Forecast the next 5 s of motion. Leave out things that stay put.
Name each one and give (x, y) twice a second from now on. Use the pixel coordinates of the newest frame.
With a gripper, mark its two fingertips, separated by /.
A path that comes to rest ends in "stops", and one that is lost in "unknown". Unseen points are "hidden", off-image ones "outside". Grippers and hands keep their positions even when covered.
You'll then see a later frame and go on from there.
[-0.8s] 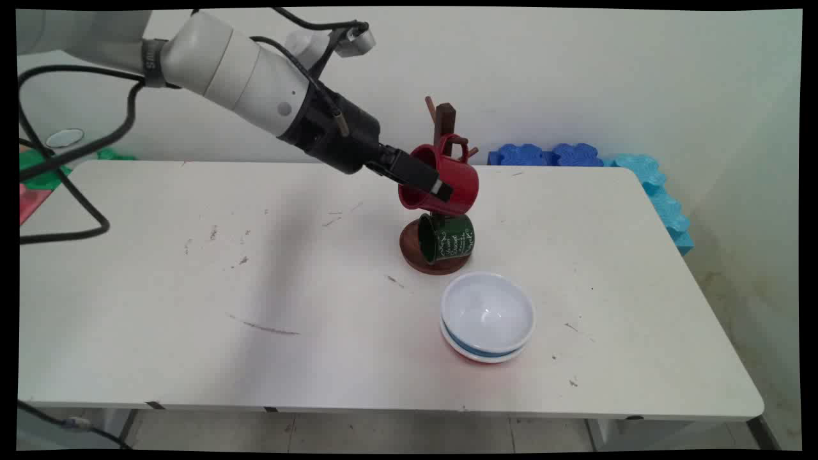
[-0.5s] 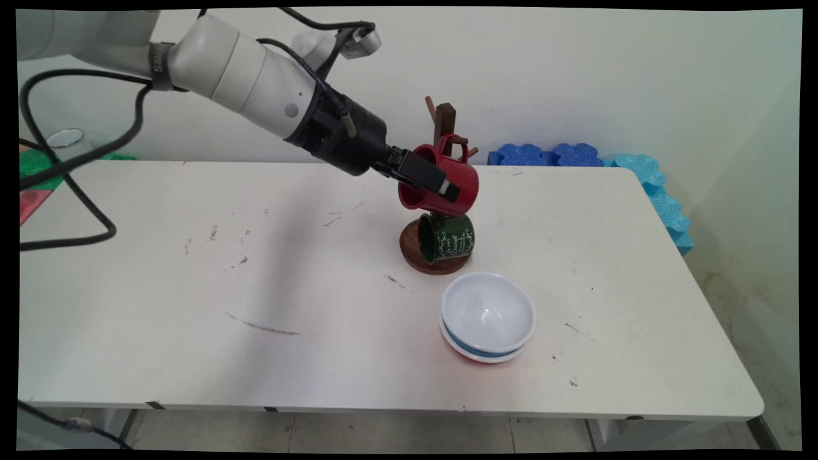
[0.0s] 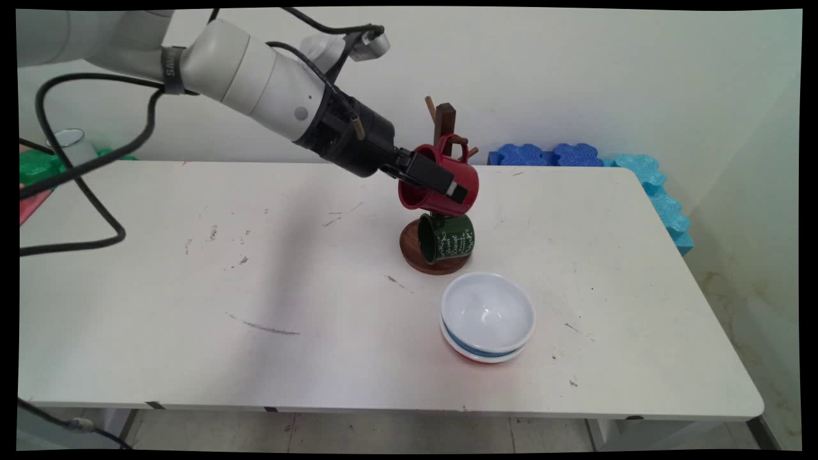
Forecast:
red mug: (440, 178) (440, 178) (442, 179) (451, 179) (454, 176) (456, 174) (458, 174) (458, 179) (458, 183) (442, 185) (416, 184)
robot gripper: (465, 198)/(454, 180) (471, 198)/(459, 180) (467, 195)/(460, 183) (461, 189)/(460, 185) (462, 187)/(461, 183) (463, 185)/(462, 181) (463, 185)/(462, 181) (460, 187)/(460, 183) (457, 189)/(458, 186) (438, 191)/(439, 187) (408, 191)/(409, 188)

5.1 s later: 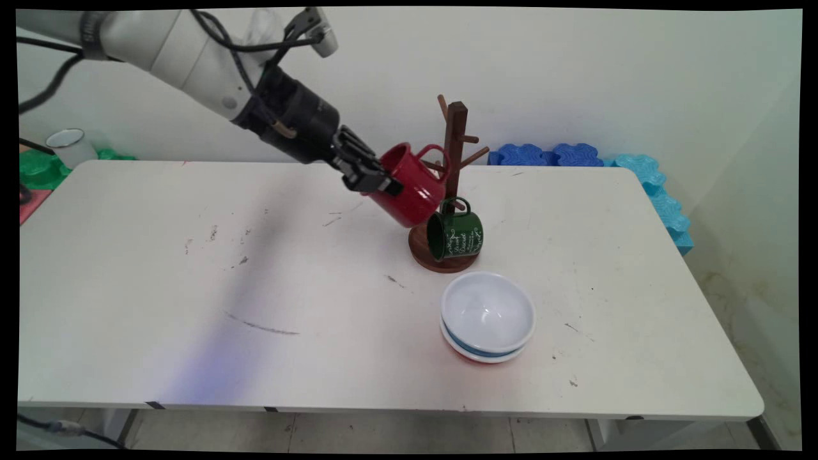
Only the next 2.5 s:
red mug: (409, 184) (375, 186) (353, 185) (339, 183) (343, 185) (347, 191)
robot gripper: (400, 192)/(401, 188) (364, 195)/(366, 191) (341, 195)/(344, 191) (327, 195)/(329, 191) (332, 197)/(334, 193) (336, 204)/(338, 200)

